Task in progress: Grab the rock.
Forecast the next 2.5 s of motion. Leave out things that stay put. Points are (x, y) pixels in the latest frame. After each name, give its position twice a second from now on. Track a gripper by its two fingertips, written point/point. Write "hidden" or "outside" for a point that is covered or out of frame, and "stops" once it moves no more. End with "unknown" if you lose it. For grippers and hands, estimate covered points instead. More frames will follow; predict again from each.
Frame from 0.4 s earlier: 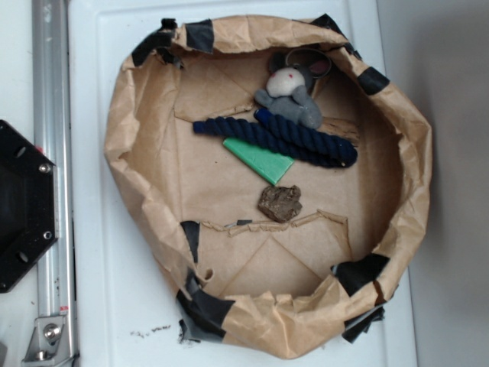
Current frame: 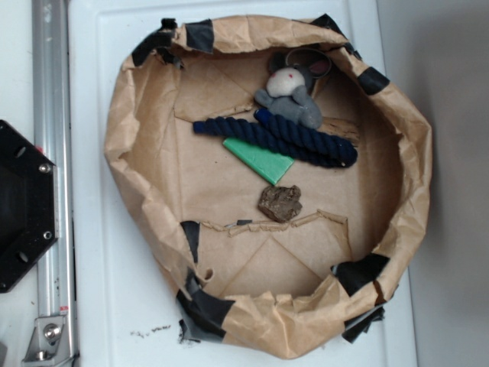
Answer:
dark blue rope: (281, 141) (281, 141) hidden hidden hidden (274, 147)
brown wood piece: (325, 129) (325, 129) hidden hidden (325, 118) (325, 118)
black robot gripper: outside (241, 115)/(229, 191) (300, 115)/(289, 183) (293, 133)/(285, 189) (286, 166)/(280, 223) (265, 162)/(248, 228)

